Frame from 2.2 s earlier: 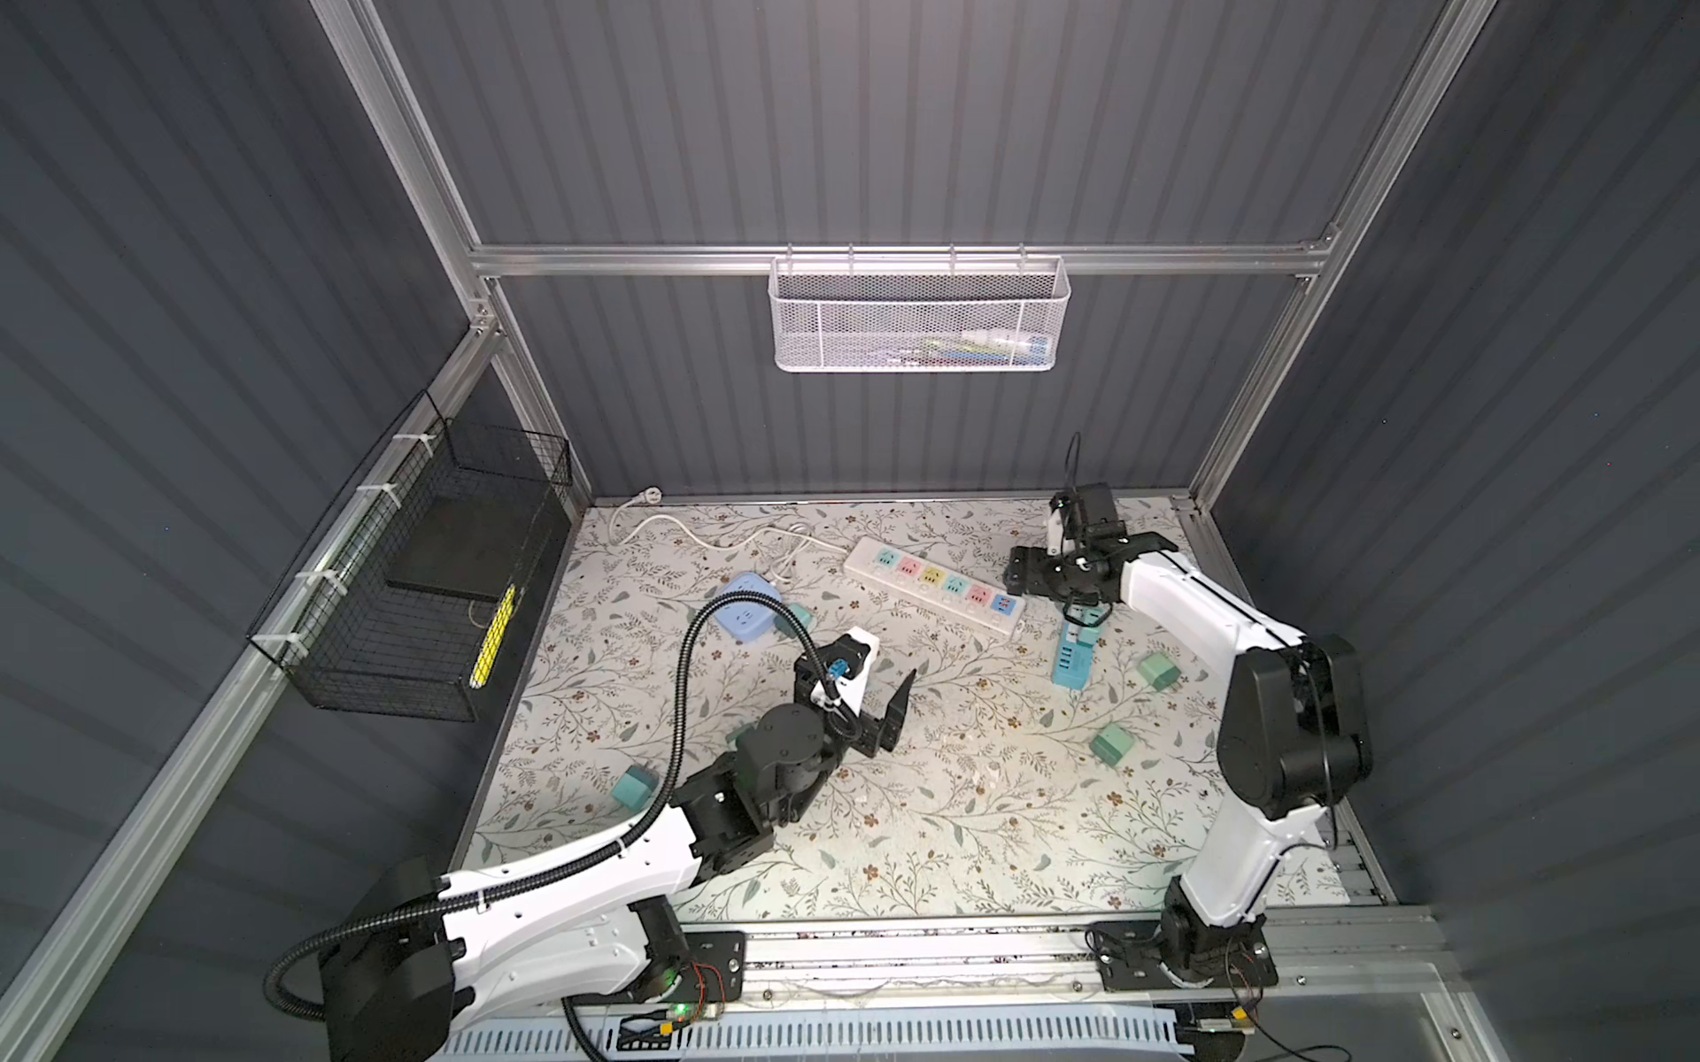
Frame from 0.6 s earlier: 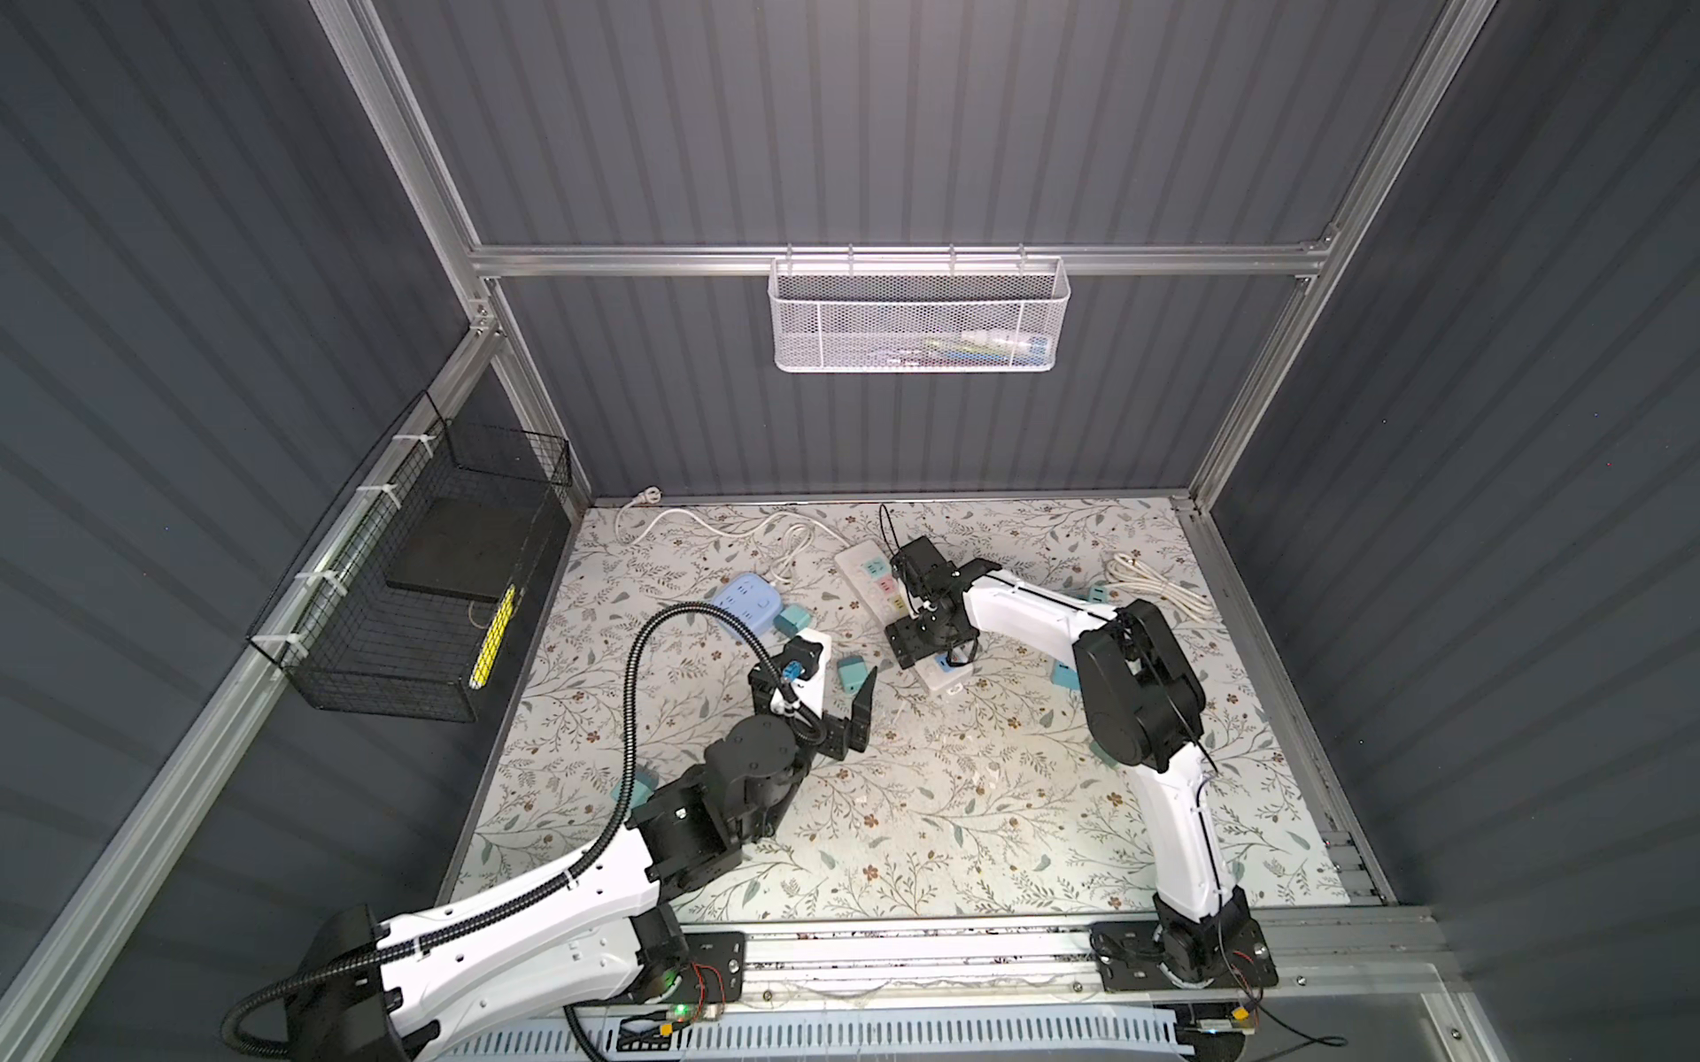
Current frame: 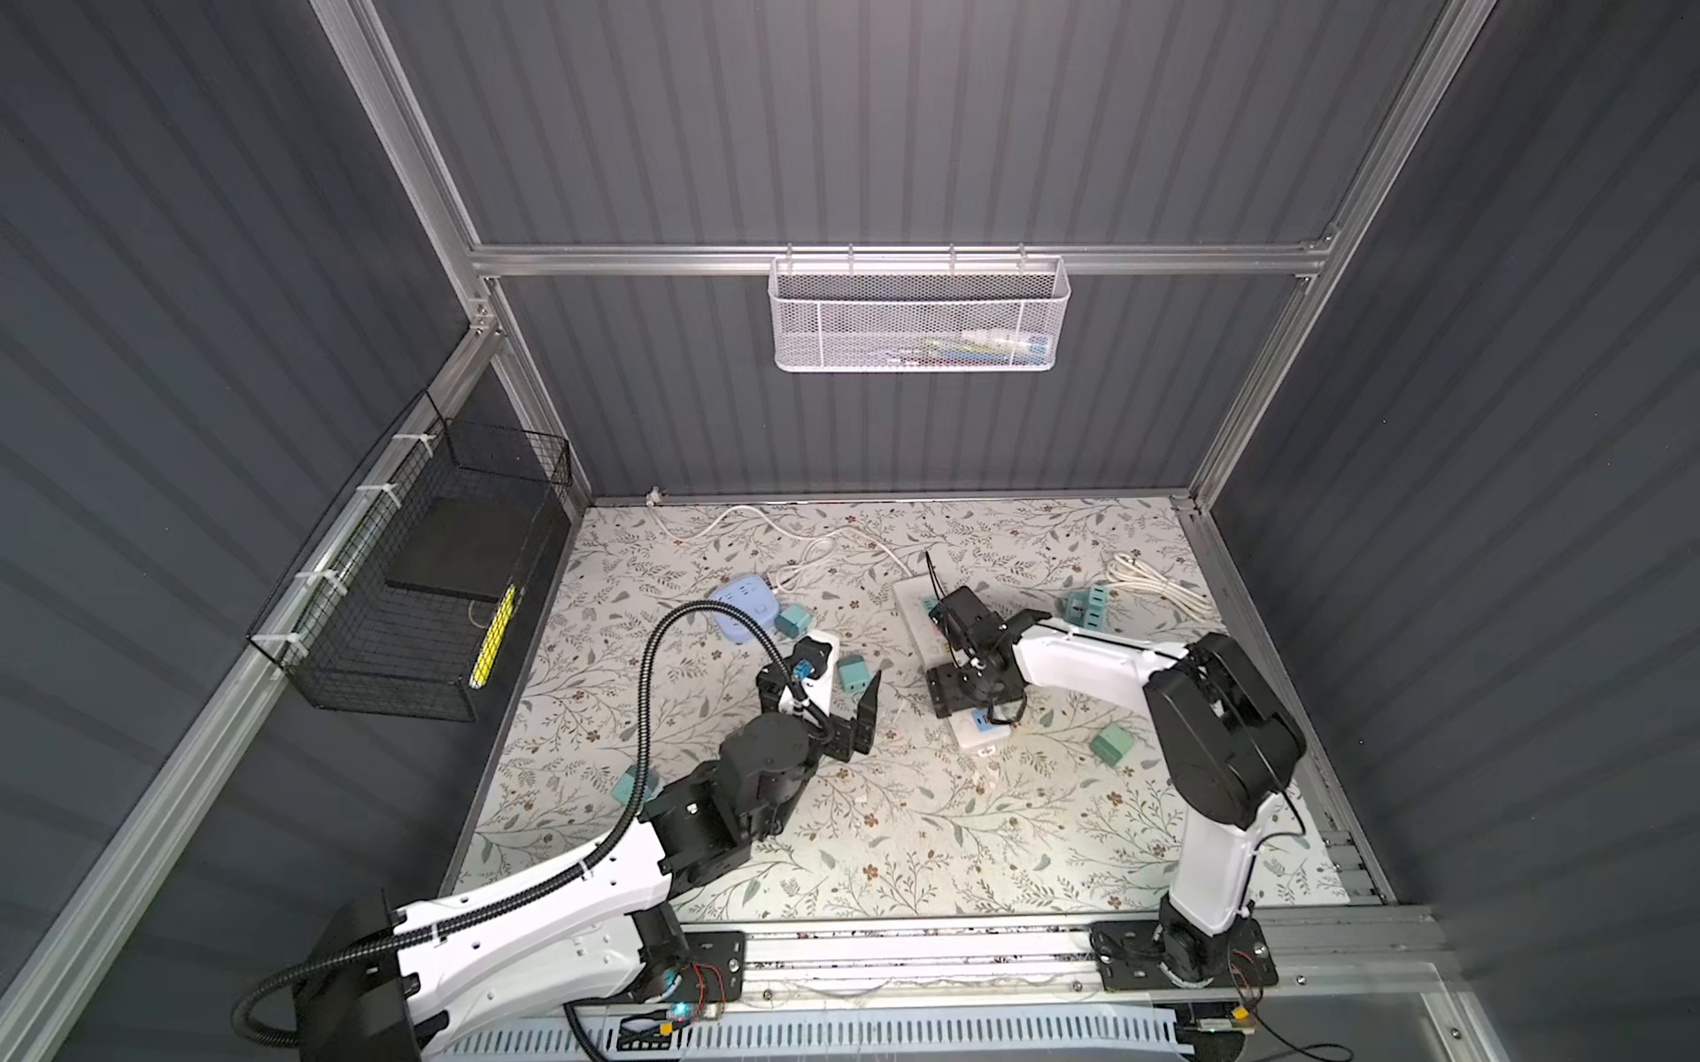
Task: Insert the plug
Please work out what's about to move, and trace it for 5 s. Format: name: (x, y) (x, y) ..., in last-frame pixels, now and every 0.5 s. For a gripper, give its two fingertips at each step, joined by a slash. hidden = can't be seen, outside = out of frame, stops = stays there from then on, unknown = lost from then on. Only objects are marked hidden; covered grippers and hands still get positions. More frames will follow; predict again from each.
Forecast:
robot's left gripper: (812, 651)/(879, 676) (823, 656)/(891, 679) (772, 652)/(835, 648) (825, 656)/(883, 656) (841, 686)/(895, 683) (880, 664)/(929, 659) (864, 598)/(917, 597) (855, 630)/(905, 635) (858, 661)/(906, 665) (858, 633)/(897, 647) (858, 645)/(889, 664)
robot's right gripper: (937, 703)/(986, 692) (936, 728)/(997, 725) (998, 692)/(1065, 698) (1041, 704)/(1108, 722) (1040, 696)/(1107, 713) (1039, 691)/(1105, 709) (1032, 684)/(1098, 700) (1026, 678)/(1090, 694) stops

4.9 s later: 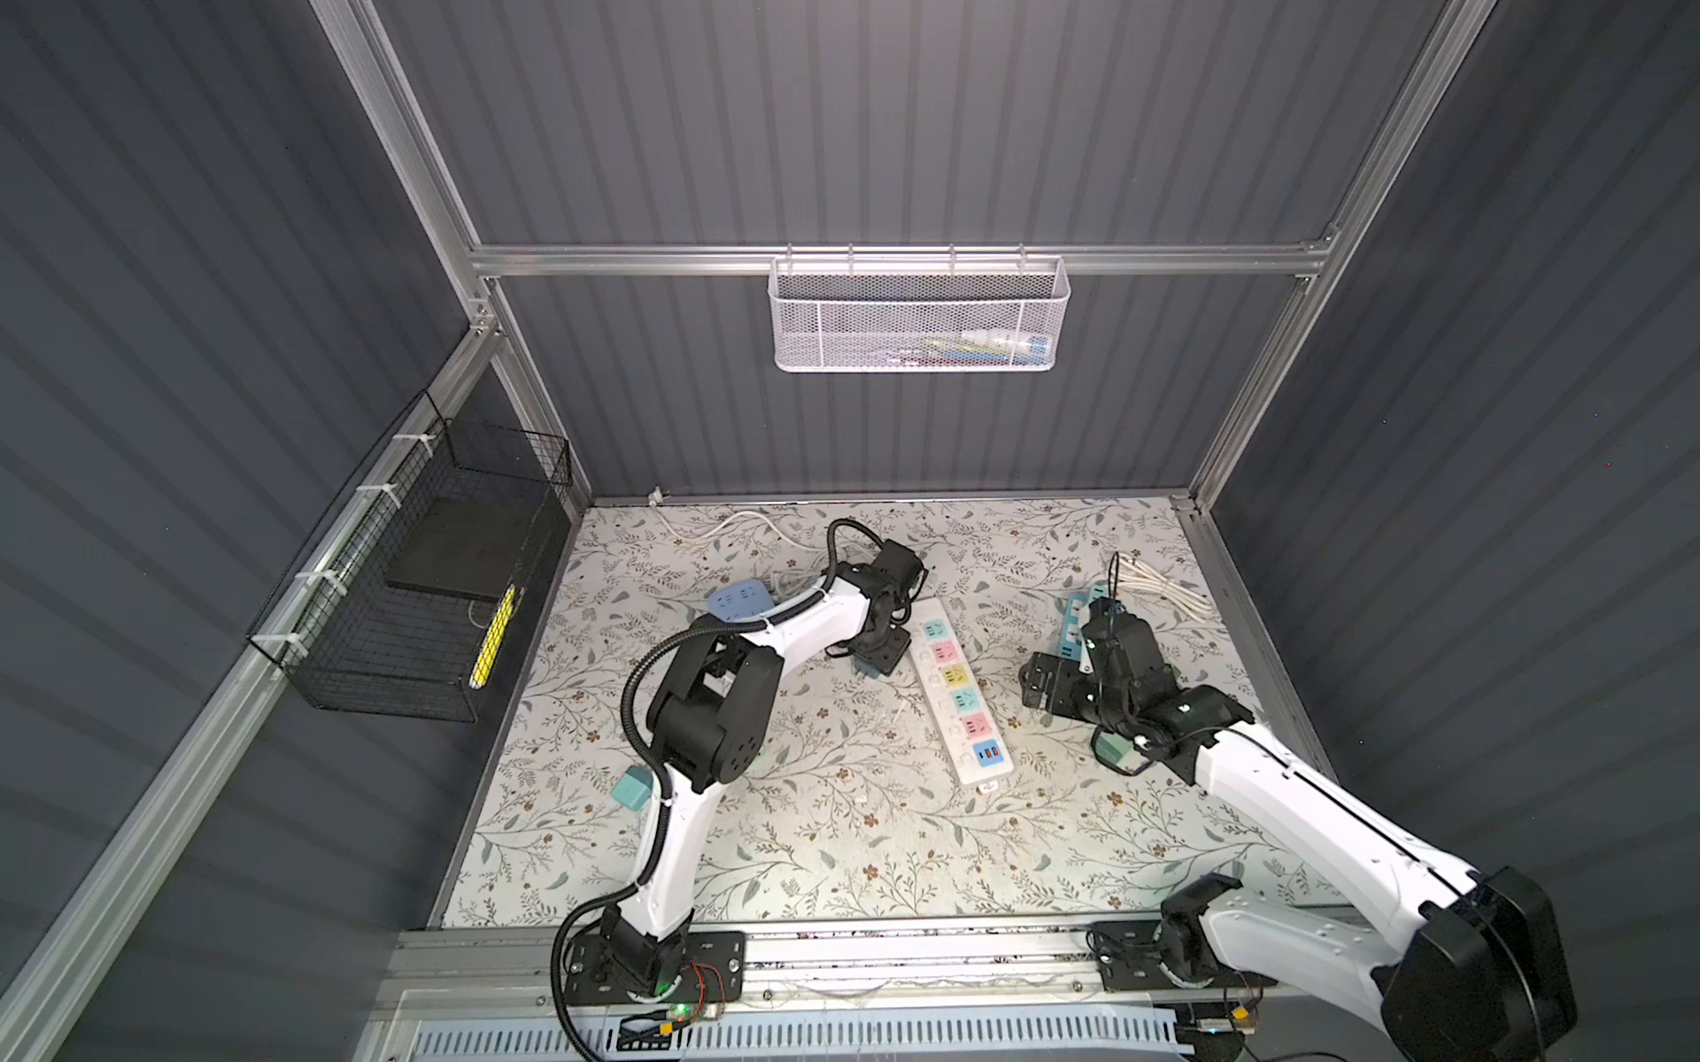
teal plug adapter: (869, 661) hidden hidden hidden hidden (922, 663) (927, 655) (927, 659) (927, 661) (940, 633) (940, 625)
robot's left gripper: (858, 642)/(890, 662) (856, 652)/(888, 671) (854, 657)/(884, 675) (859, 659)/(881, 672) (864, 659)/(887, 674) (911, 652)/(932, 672) (918, 644)/(939, 665) (918, 648)/(938, 669) (905, 639)/(940, 671) (801, 623)/(865, 631) (777, 653)/(840, 650)
robot's right gripper: (1022, 673)/(1084, 688) (1020, 672)/(1082, 687) (1019, 673)/(1080, 687) (1017, 676)/(1078, 690) (1002, 672)/(1044, 680) (946, 650)/(968, 653) (930, 641)/(946, 644) (923, 644)/(934, 645) (923, 645)/(933, 645) (941, 614)/(955, 612) (937, 610)/(951, 607)

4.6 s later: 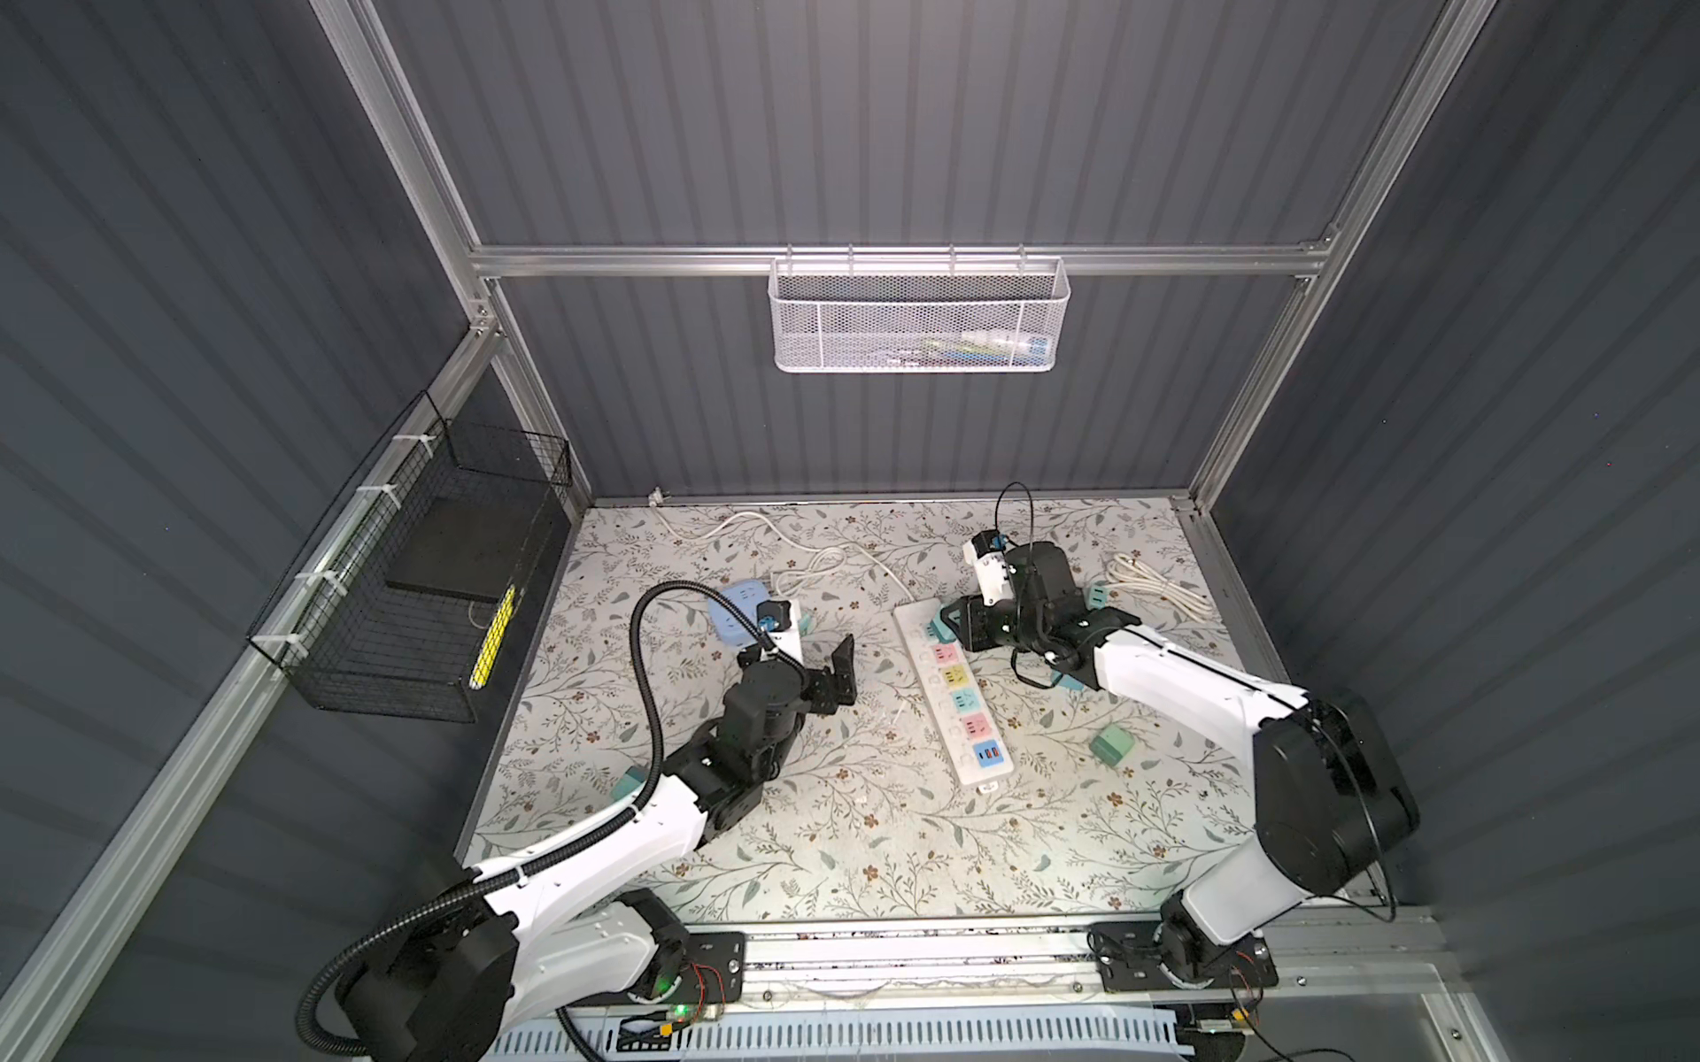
robot's left gripper: (788, 635)/(852, 639) (778, 652)/(840, 648) (779, 652)/(841, 648) (778, 651)/(840, 646) (776, 648)/(837, 643) (773, 652)/(834, 646) (769, 649)/(830, 644) (764, 648)/(828, 644) (745, 653)/(811, 641) (713, 692)/(780, 669) (724, 721)/(783, 702)

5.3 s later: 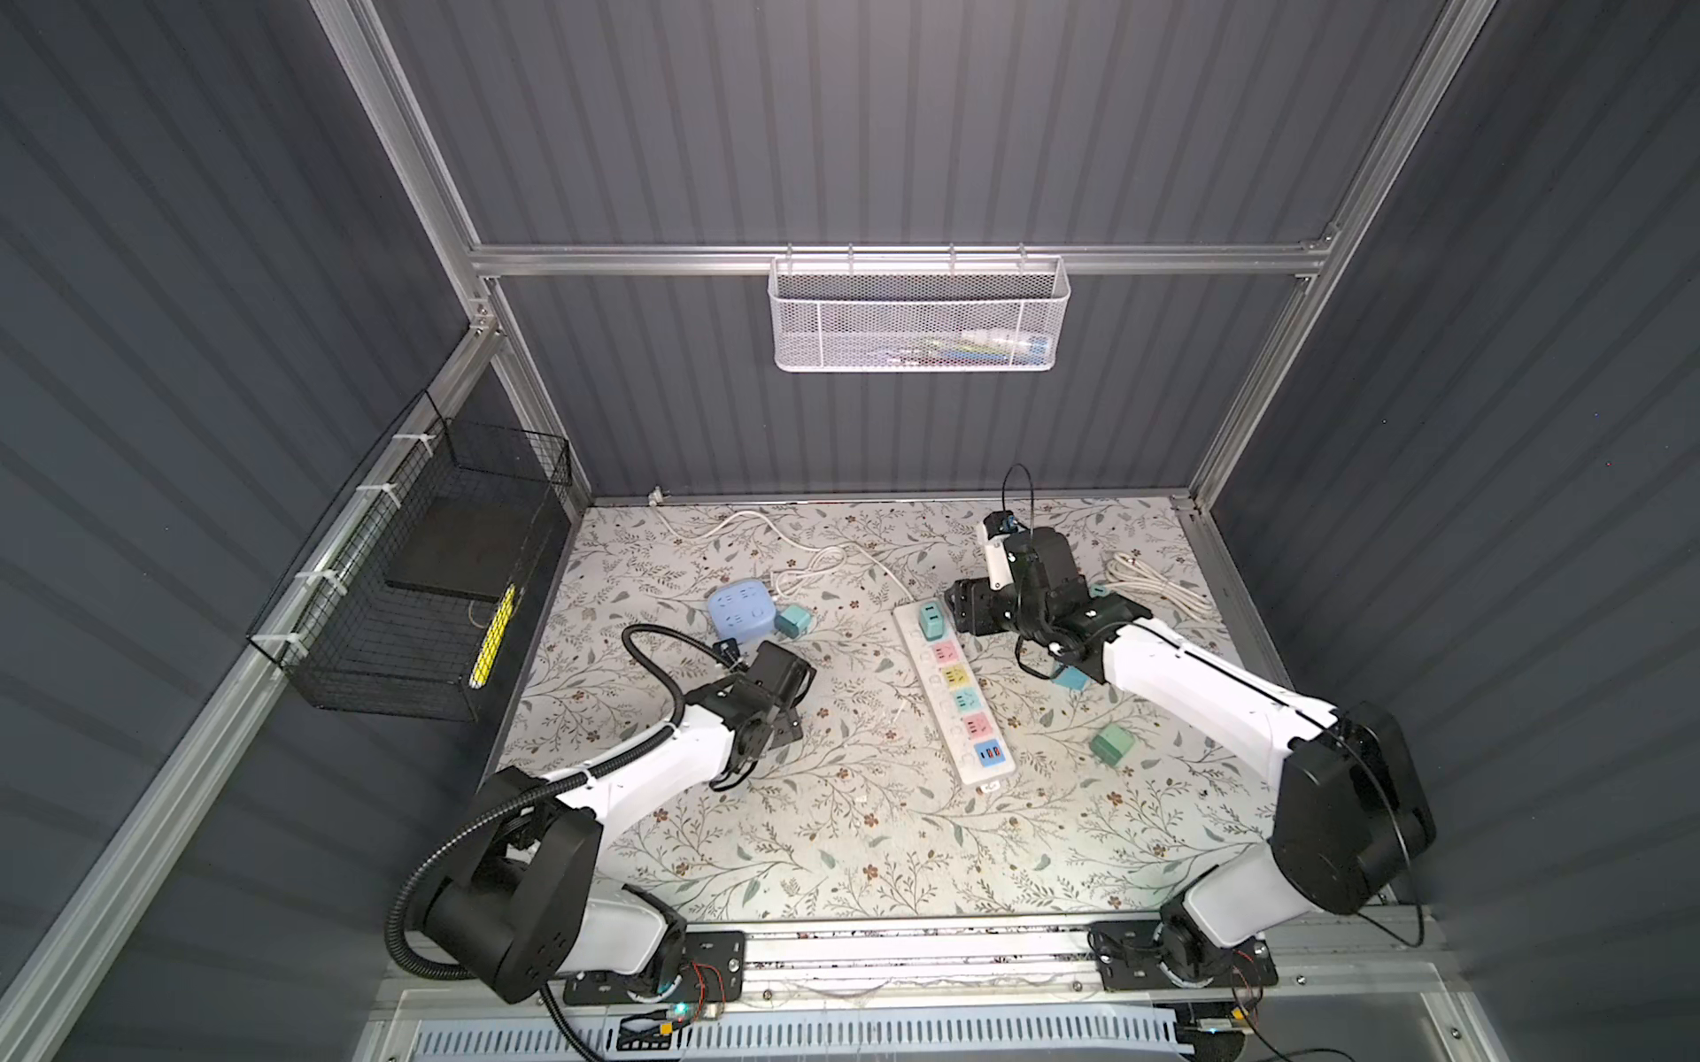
robot's left gripper: (722, 737)/(779, 718) (726, 749)/(779, 732) (732, 748)/(771, 733) (745, 749)/(771, 738) (794, 763)/(852, 734) (856, 749)/(918, 728) (874, 681)/(931, 665) (860, 687)/(915, 676) (868, 740)/(925, 738) (853, 701)/(909, 711) (861, 730)/(906, 750)
robot's right gripper: (945, 597)/(986, 591) (960, 626)/(1006, 619) (969, 627)/(1015, 618) (972, 628)/(1017, 618) (975, 630)/(1021, 621) (977, 631)/(1023, 621) (981, 634)/(1029, 624) (985, 643)/(1036, 634) (992, 651)/(1045, 647) (1006, 640)/(1071, 642) (992, 655)/(1037, 654)

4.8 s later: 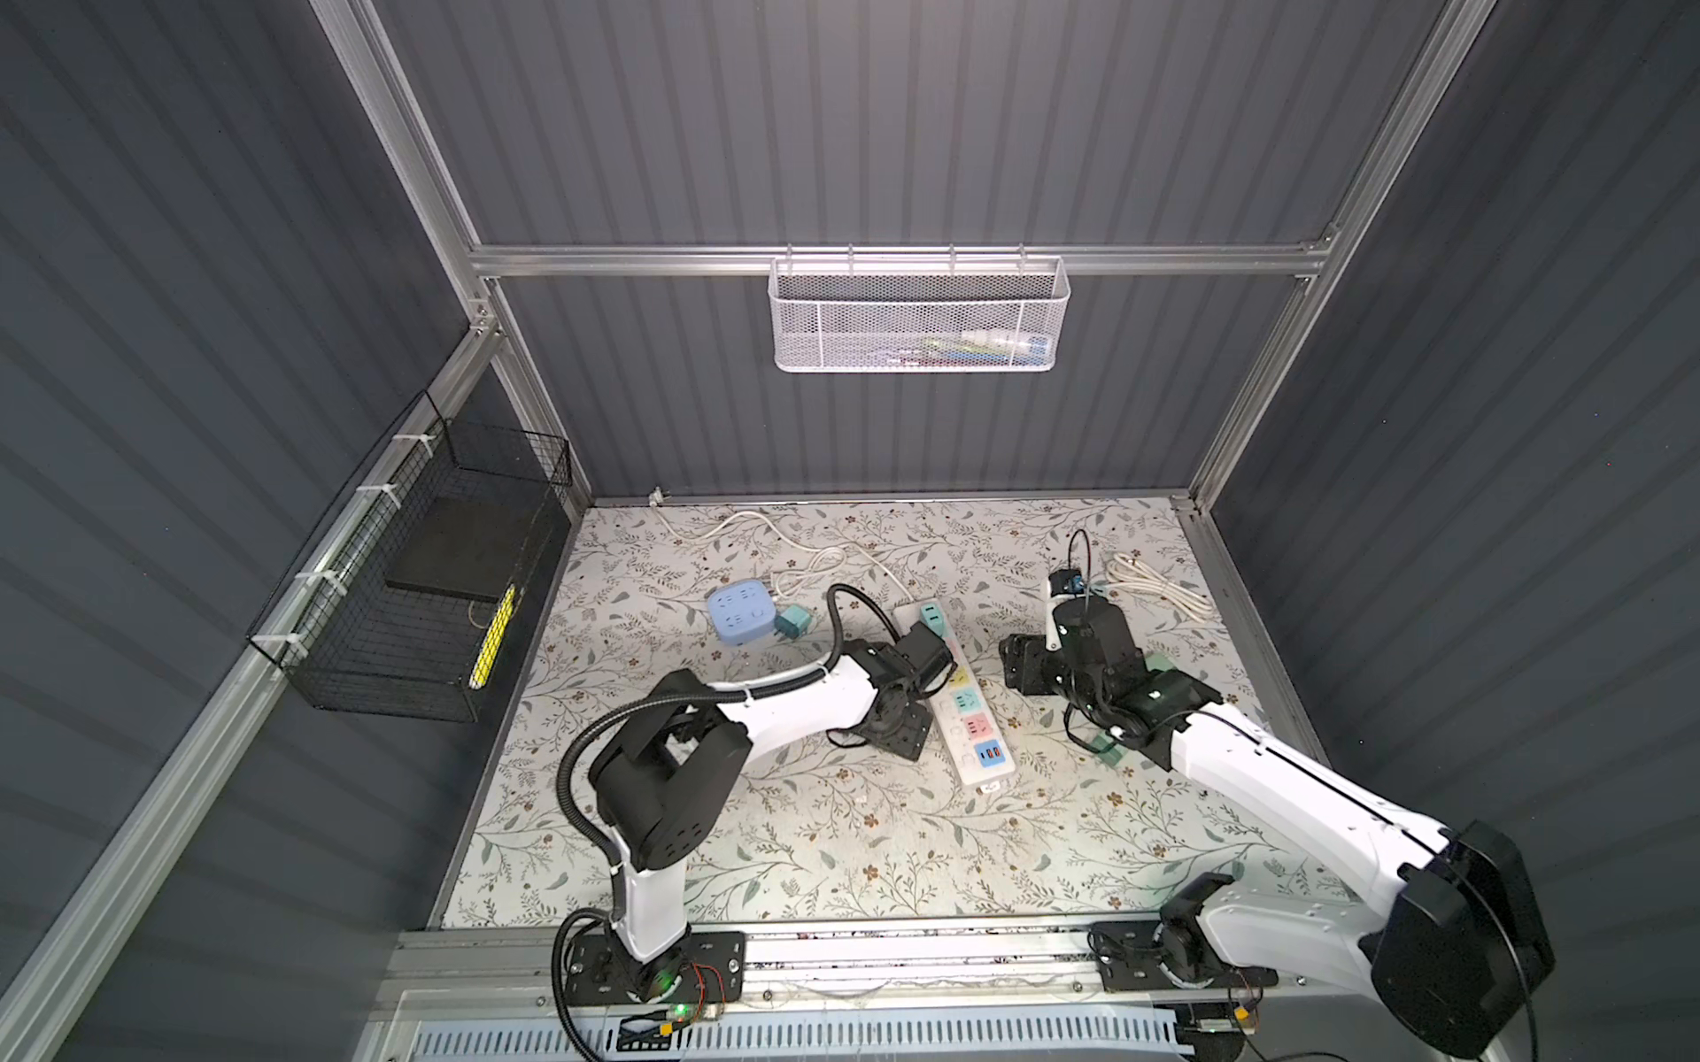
green plug adapter: hidden hidden hidden hidden (935, 677) (943, 669) (962, 671) (976, 667) (966, 647) (955, 640) (949, 641)
robot's left gripper: (863, 724)/(911, 743) (864, 729)/(895, 742) (875, 727)/(898, 740) (904, 704)/(928, 718) (925, 678)/(948, 695) (927, 672)/(950, 688) (881, 650)/(938, 674) (749, 732)/(811, 712) (765, 724)/(825, 704) (762, 720)/(822, 700) (759, 710)/(821, 688)
robot's right gripper: (1001, 646)/(1046, 646) (988, 658)/(1032, 657) (992, 661)/(1029, 660) (984, 669)/(1013, 670) (944, 670)/(967, 670) (932, 669)/(942, 671) (942, 658)/(952, 659) (970, 665)/(985, 664) (953, 648)/(968, 646) (938, 647)/(953, 644) (938, 642)/(953, 639)

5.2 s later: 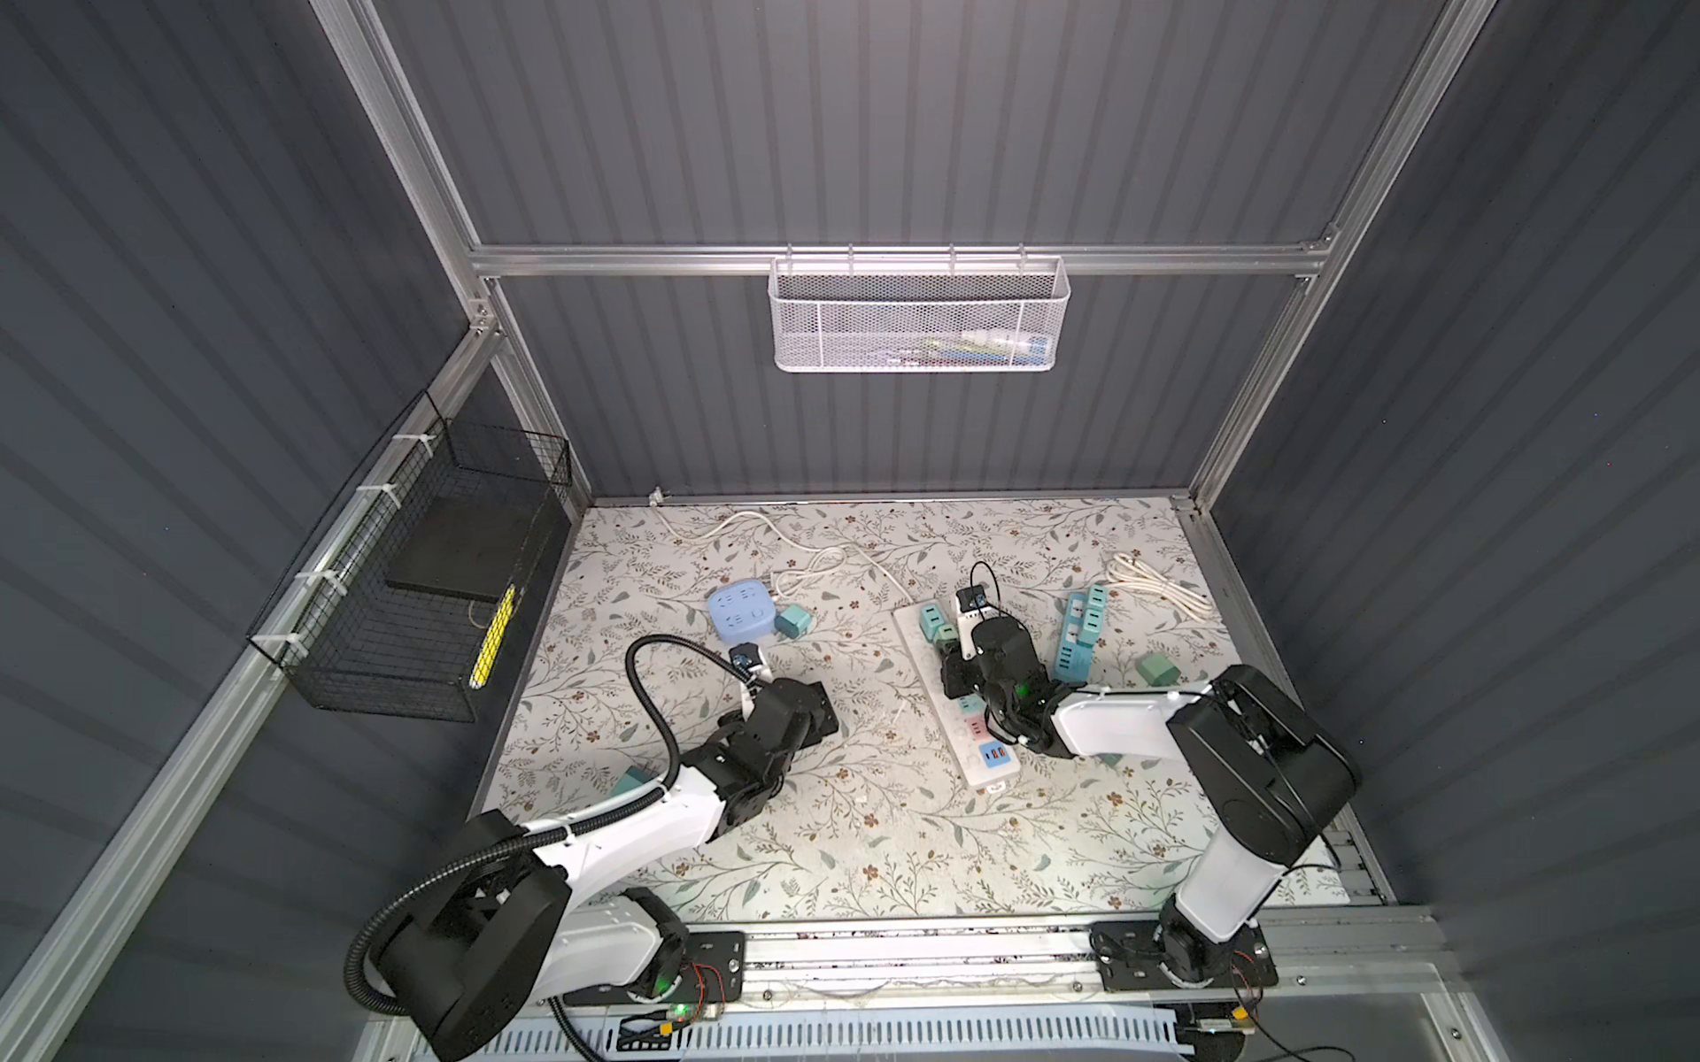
robot's left gripper: (758, 709)/(820, 688) (756, 706)/(819, 685) (754, 703)/(816, 682) (753, 702)/(816, 682) (744, 697)/(808, 677) (746, 699)/(811, 681) (761, 650)/(828, 635) (750, 598)/(813, 584) (776, 591)/(831, 595) (788, 597)/(836, 605) (790, 606)/(833, 613)
robot's right gripper: (938, 645)/(954, 641) (933, 646)/(949, 642) (928, 644)/(944, 640) (925, 659)/(956, 650) (933, 610)/(975, 603) (938, 626)/(977, 622) (946, 619)/(988, 615) (963, 648)/(1008, 643) stops

